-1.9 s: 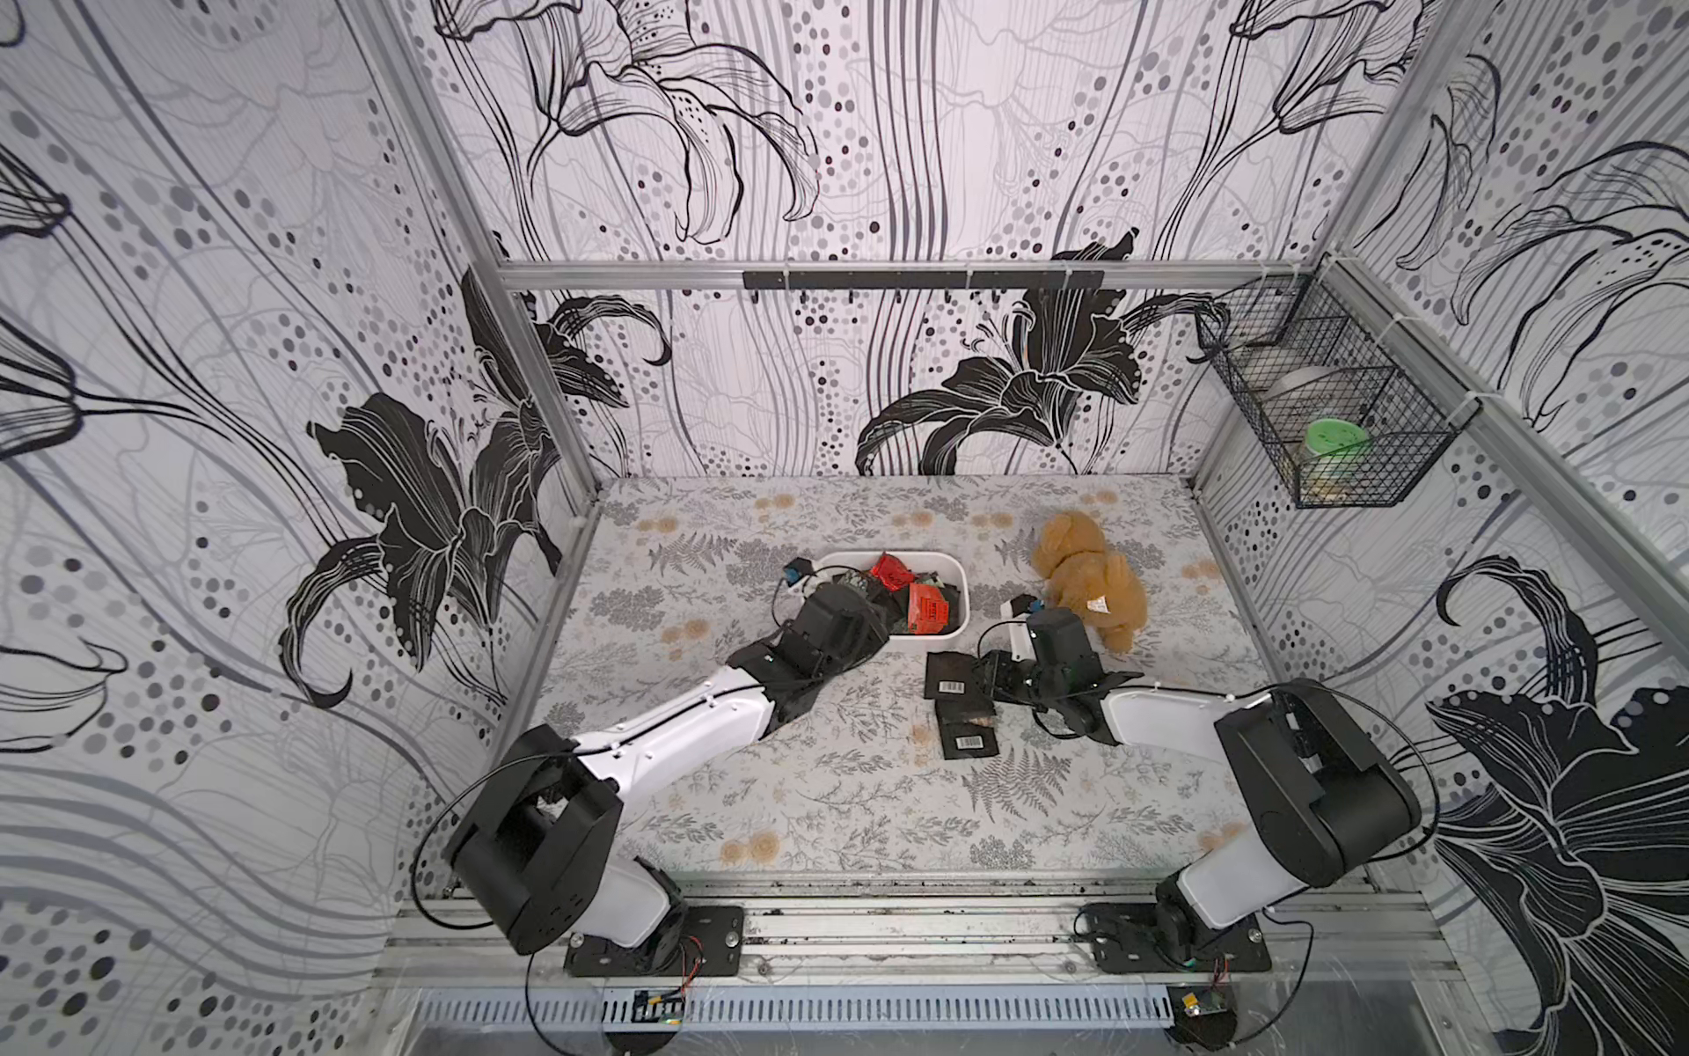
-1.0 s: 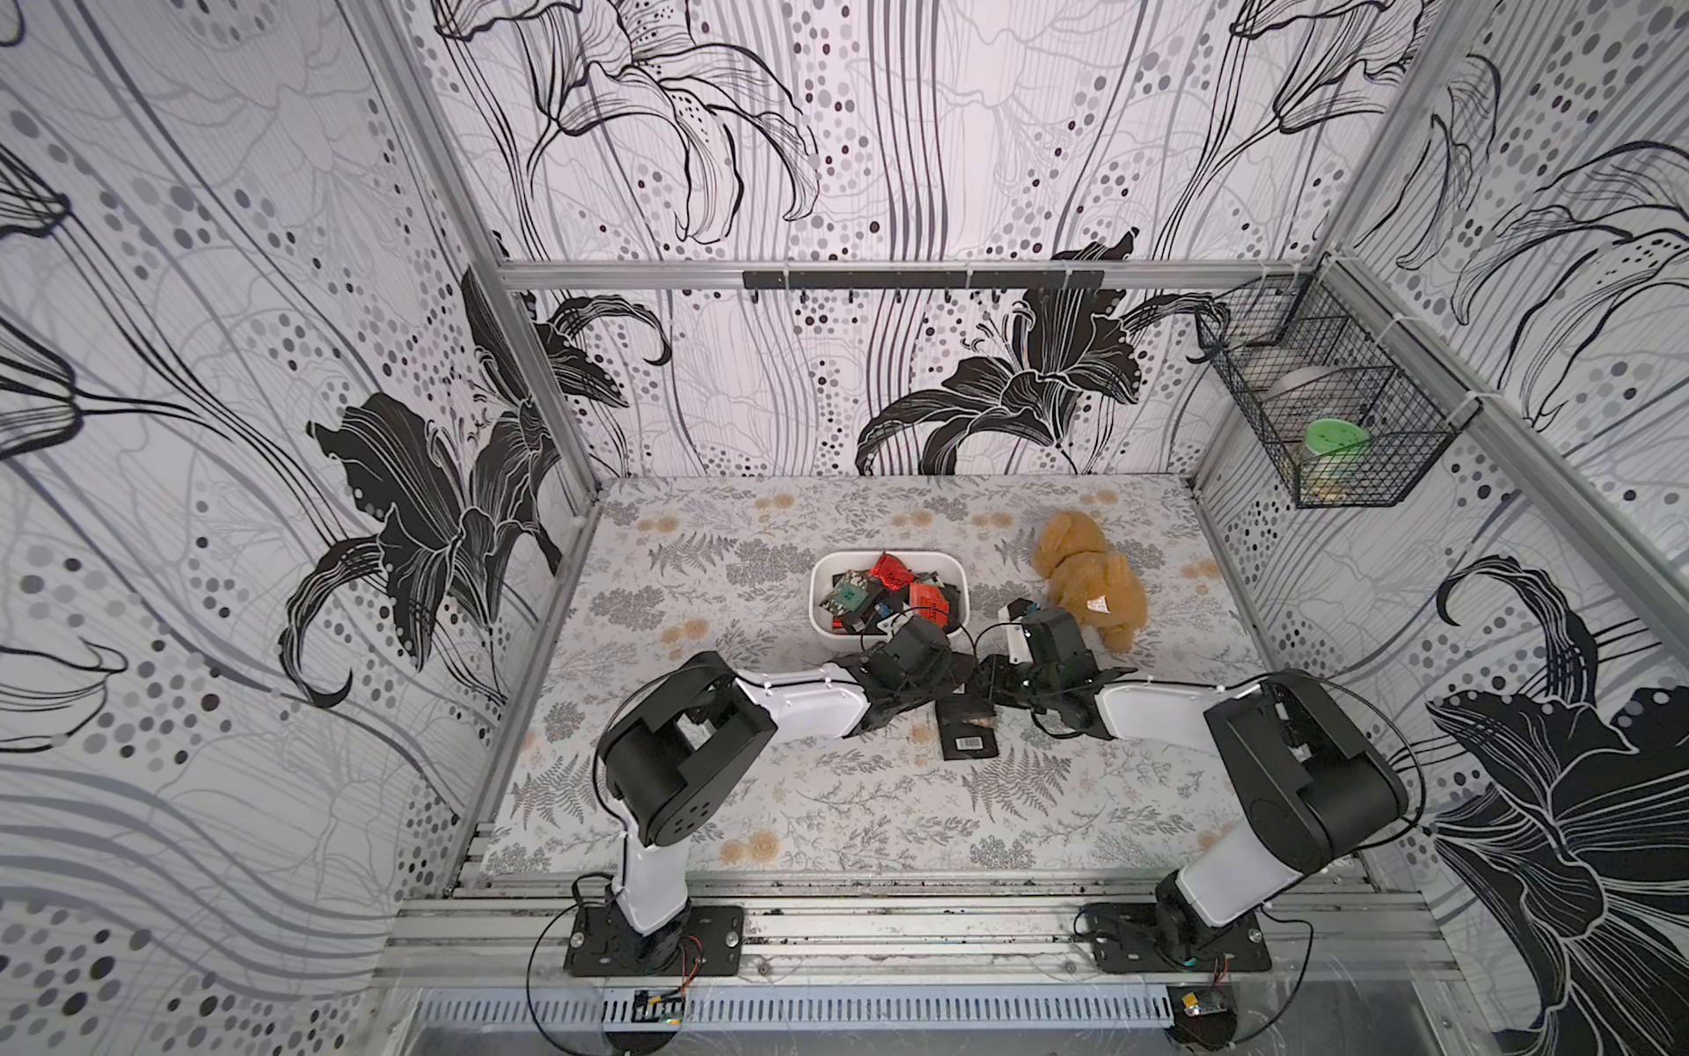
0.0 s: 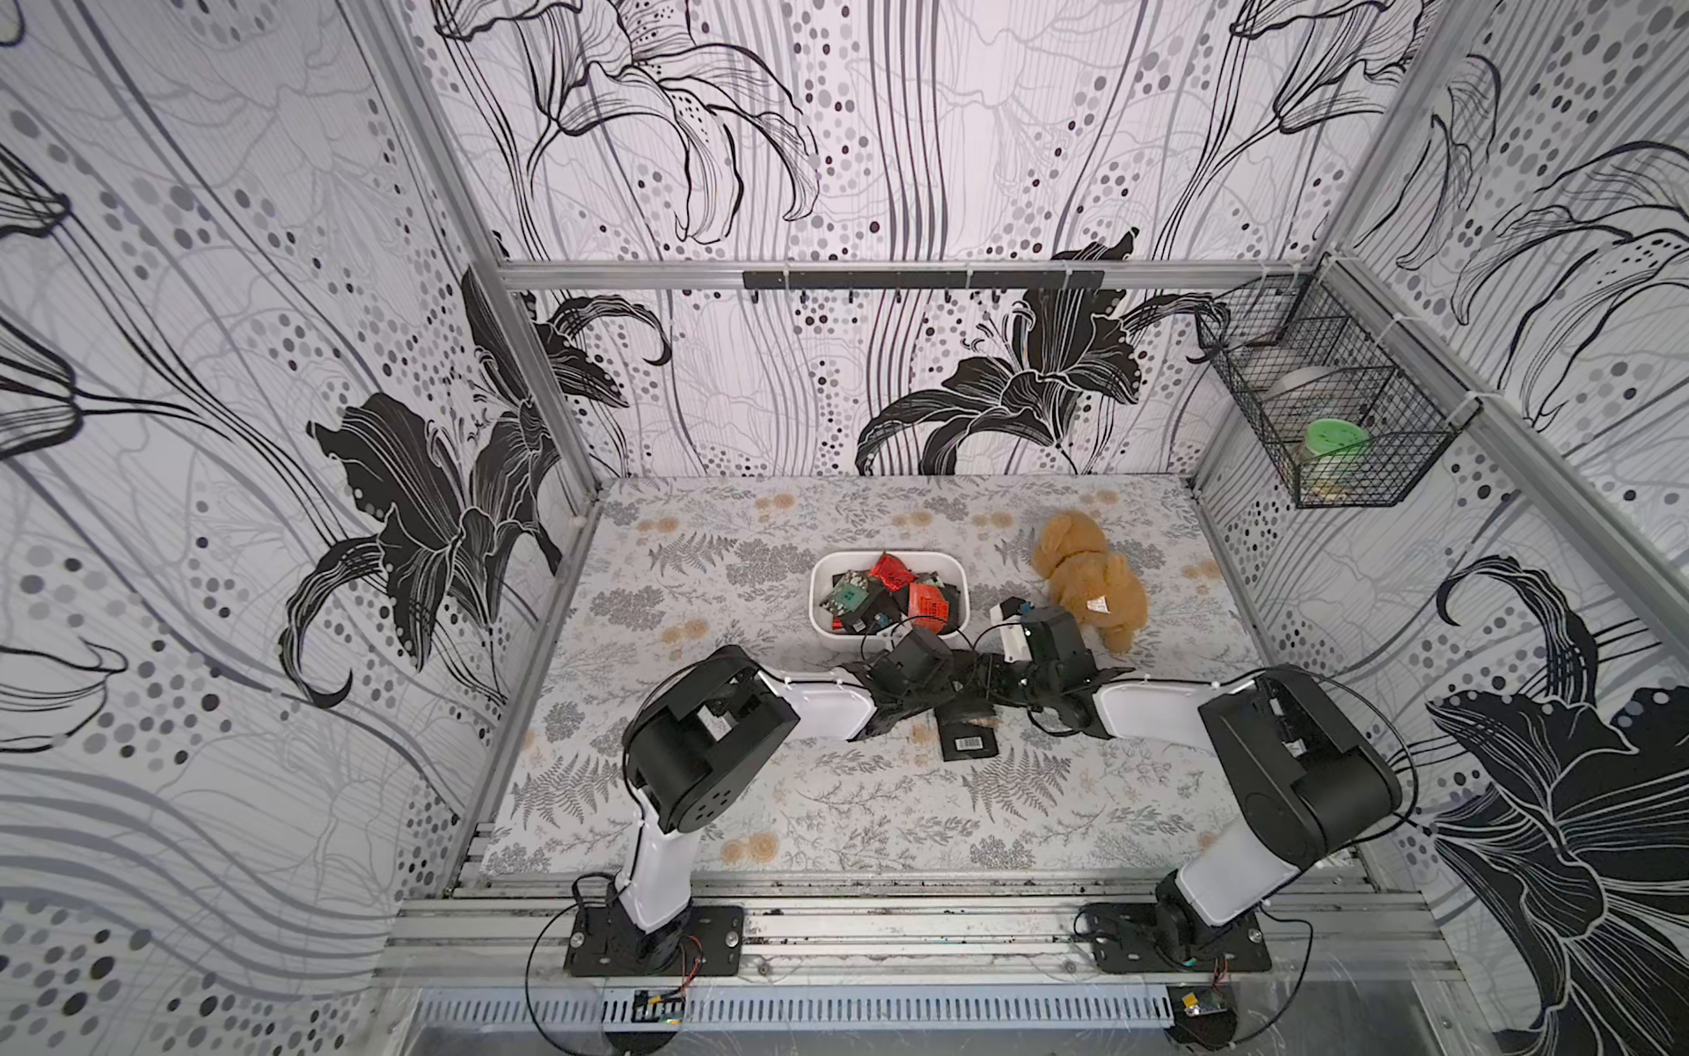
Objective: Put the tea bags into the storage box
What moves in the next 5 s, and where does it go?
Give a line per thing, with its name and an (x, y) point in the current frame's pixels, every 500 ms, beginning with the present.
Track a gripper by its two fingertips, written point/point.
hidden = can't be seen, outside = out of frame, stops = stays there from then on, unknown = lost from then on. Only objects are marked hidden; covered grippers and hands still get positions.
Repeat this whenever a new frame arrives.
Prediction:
black tea bag with white label: (953, 676) (953, 676) (966, 656) (964, 587) (886, 578) (861, 588) (850, 597) stops
robot's left gripper: (929, 678)/(940, 674) (927, 681)/(938, 676) (865, 674)/(885, 665) (763, 705)/(814, 674) (757, 715)/(807, 684) (744, 725)/(791, 692) (748, 710)/(792, 676) (896, 694)/(918, 684) (952, 690)/(967, 683) (963, 696)/(971, 692) (955, 699)/(961, 696)
robot's right gripper: (959, 675)/(971, 677) (959, 679)/(960, 680) (983, 666)/(984, 666) (985, 592)/(986, 592) (884, 571)/(885, 570) (863, 576)/(884, 574) (966, 601)/(998, 597) (1018, 704)/(1041, 706) (1002, 681)/(1015, 684) (991, 680)/(1000, 682) (987, 687)/(997, 689)

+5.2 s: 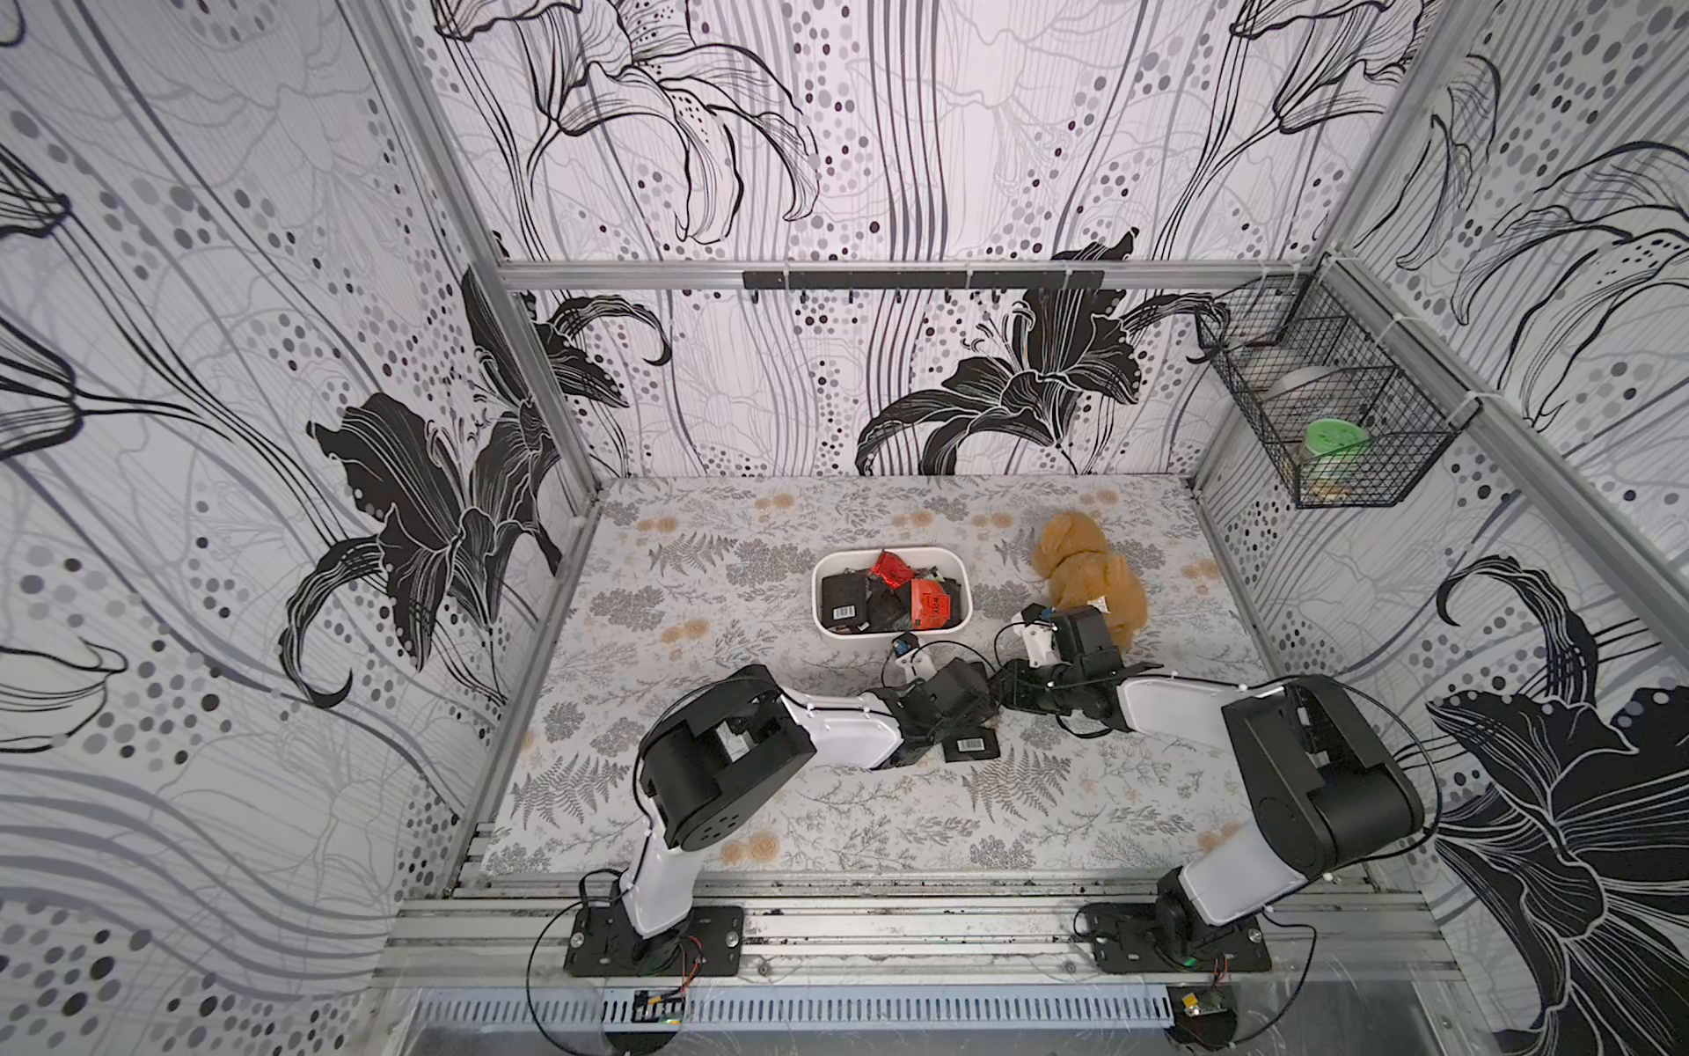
black tea bag with white label: hidden hidden hidden (957, 691) (979, 644) (887, 549) (872, 568) (857, 587) (844, 602) stops
robot's left gripper: (952, 699)/(958, 696) (953, 698)/(956, 696) (953, 698)/(955, 697) (907, 694)/(923, 685) (778, 738)/(812, 710) (754, 762)/(787, 732) (748, 770)/(783, 739) (775, 737)/(813, 710) (881, 711)/(913, 696) (941, 695)/(963, 686) (930, 698)/(939, 694)
robot's right gripper: (985, 686)/(995, 688) (978, 687)/(989, 689) (966, 698)/(971, 698) (950, 705)/(952, 704) (976, 654)/(979, 654) (888, 553)/(891, 553) (860, 589)/(868, 588) (918, 596)/(945, 592) (1014, 693)/(1044, 695) (1004, 689)/(1030, 703) (974, 717)/(1002, 730)

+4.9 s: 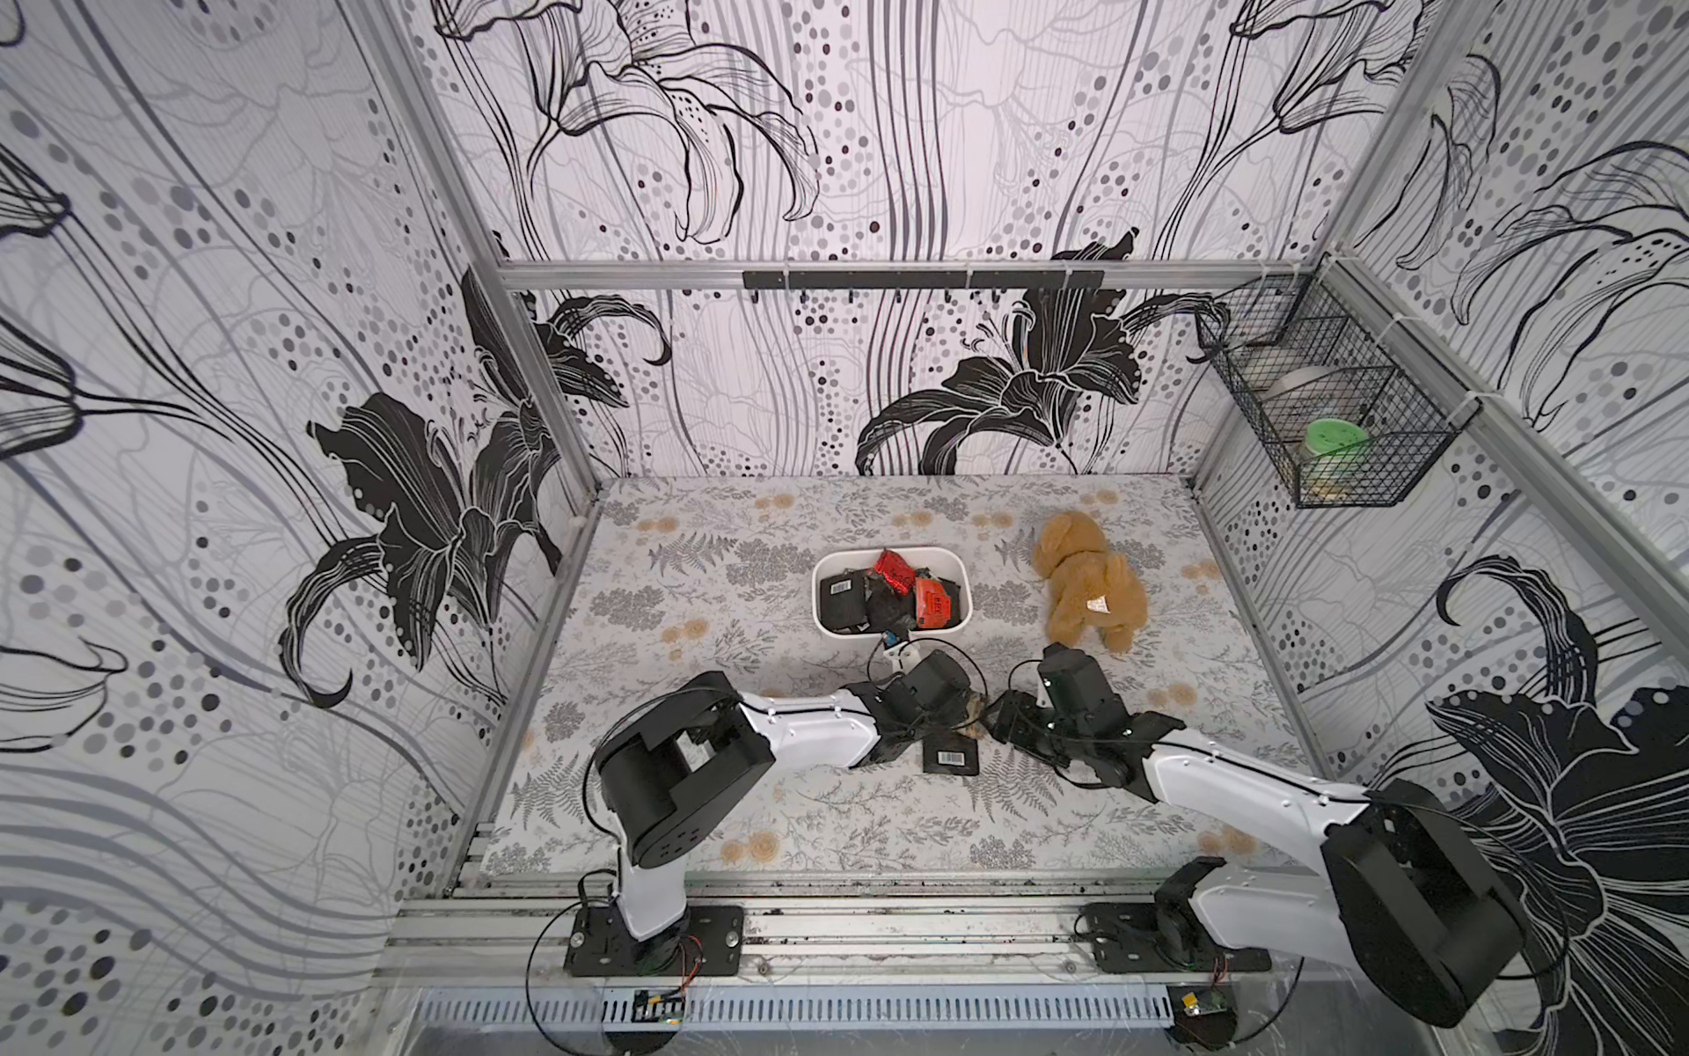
black and gold tea bag: (955, 710) (955, 710) (955, 710) (956, 708) (959, 706) (963, 711) (967, 716) (942, 670) (884, 580) (852, 586) (848, 601)
robot's left gripper: (937, 697)/(947, 693) (928, 703)/(934, 699) (923, 702)/(929, 699) (923, 703)/(927, 700) (894, 696)/(900, 694) (872, 715)/(878, 712) (870, 717)/(875, 715) (827, 716)/(835, 710) (782, 749)/(793, 738) (754, 773)/(777, 749) (757, 766)/(786, 738)
robot's right gripper: (981, 716)/(1010, 731) (971, 713)/(997, 729) (963, 706)/(982, 718) (967, 713)/(969, 714) (971, 700)/(973, 701) (980, 715)/(987, 717) (983, 717)/(983, 717) (977, 684)/(979, 684) (886, 567)/(888, 567) (863, 574)/(865, 573) (882, 588)/(910, 580)

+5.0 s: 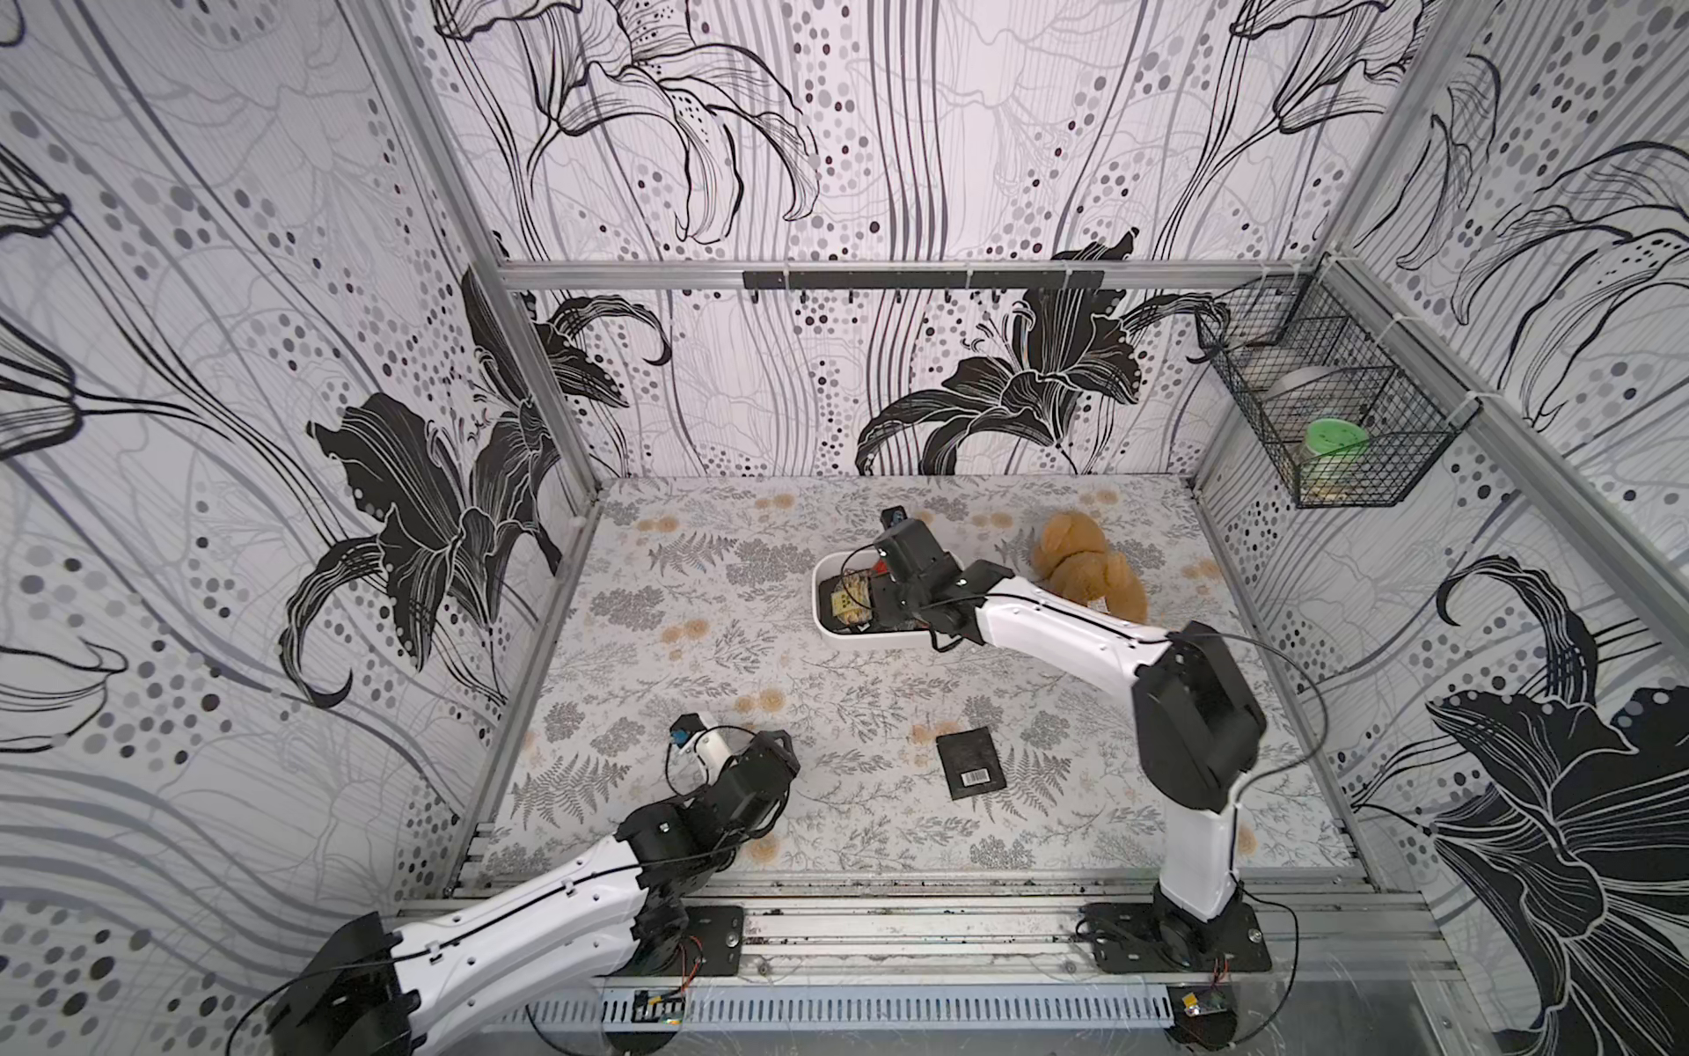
black tea bag with white label: (971, 763) (971, 763) (971, 763) (971, 763) (971, 763) (971, 763) (968, 737) (968, 622) (865, 576) (850, 585) (848, 595)
robot's left gripper: (757, 766)/(786, 738) (854, 734)/(868, 724) (961, 750)/(966, 749) (961, 755)/(962, 755) (950, 756)/(951, 755) (950, 756)/(951, 755) (940, 756)/(942, 756) (830, 729)/(858, 714) (780, 745)/(809, 723) (766, 750)/(797, 726) (758, 746)/(792, 721)
robot's right gripper: (882, 588)/(910, 580) (972, 695)/(1002, 690) (1008, 787)/(1036, 790) (1000, 784)/(1026, 789) (989, 776)/(1013, 782) (973, 774)/(990, 777) (984, 775)/(985, 775) (1004, 642)/(1005, 642) (852, 560)/(852, 560) (864, 580)/(869, 579) (878, 601)/(897, 597)

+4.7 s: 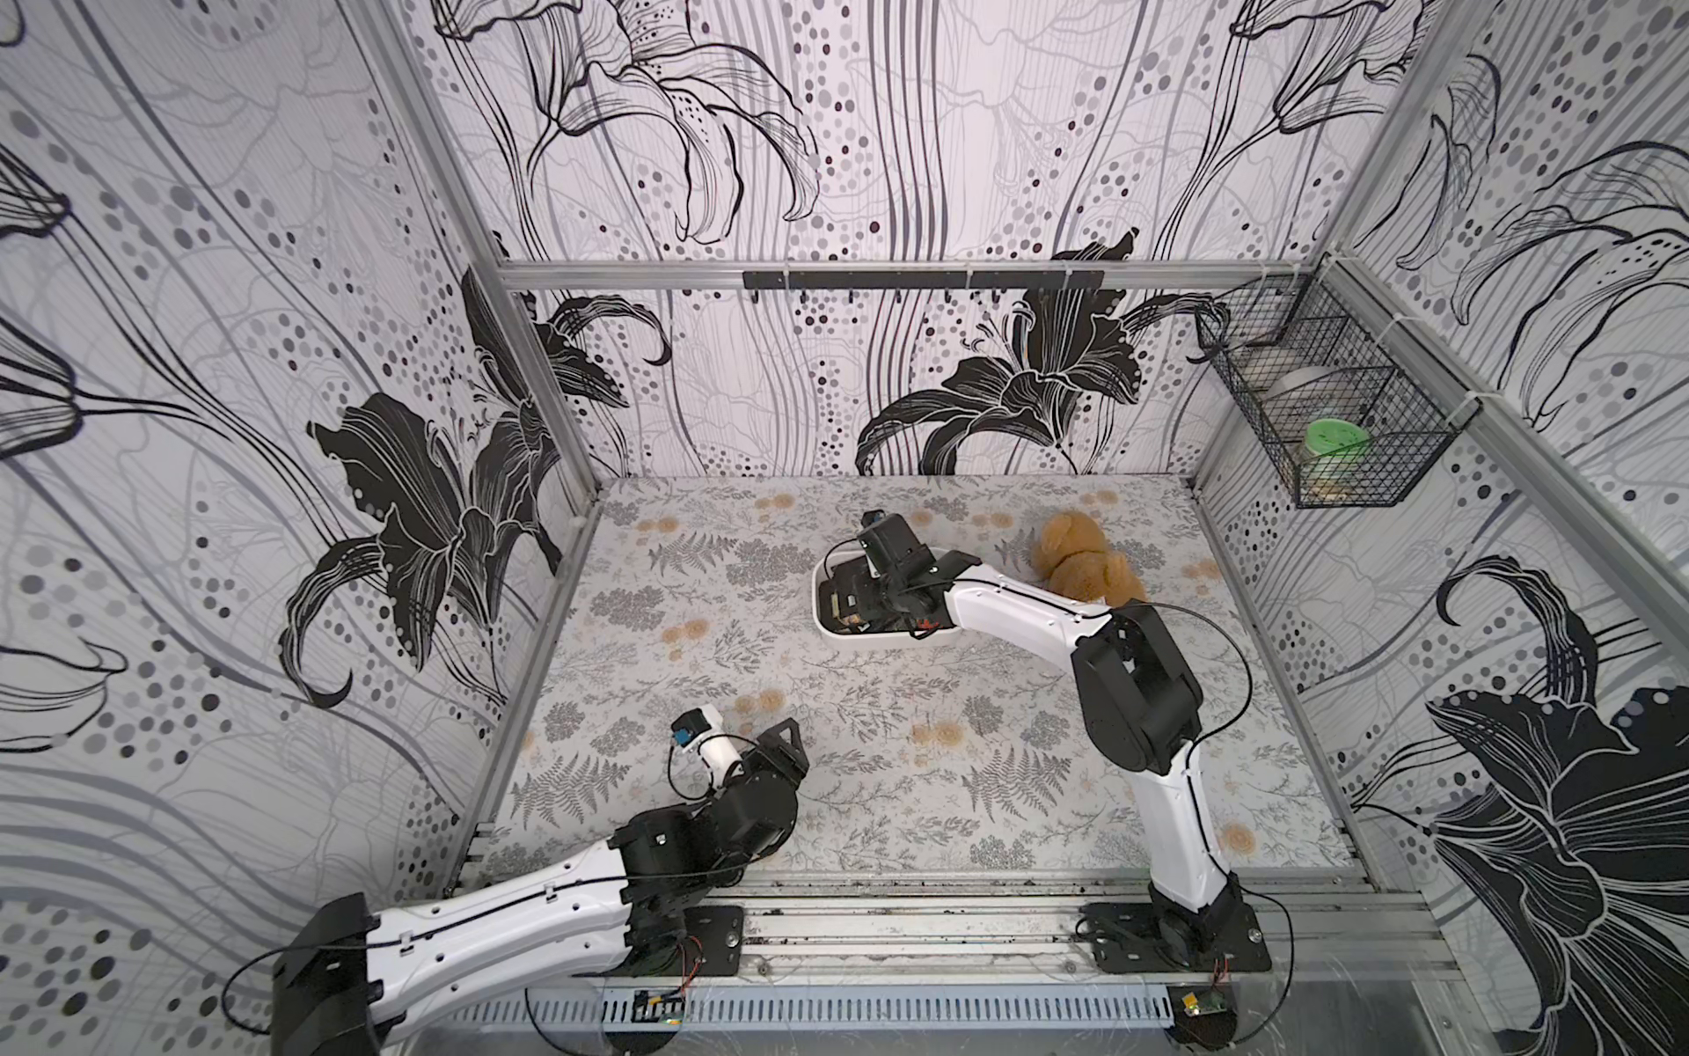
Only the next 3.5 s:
robot's left gripper: (762, 750)/(795, 726) (753, 743)/(796, 712) (747, 693)/(809, 664) (681, 646)/(742, 612) (642, 626)/(706, 596) (640, 636)/(705, 617) (647, 620)/(711, 606) (649, 619)/(713, 606)
robot's right gripper: (868, 589)/(877, 587) (890, 601)/(915, 595) (991, 615)/(1053, 610) (1067, 645)/(1139, 647) (1100, 641)/(1169, 646) (1094, 631)/(1159, 633) stops

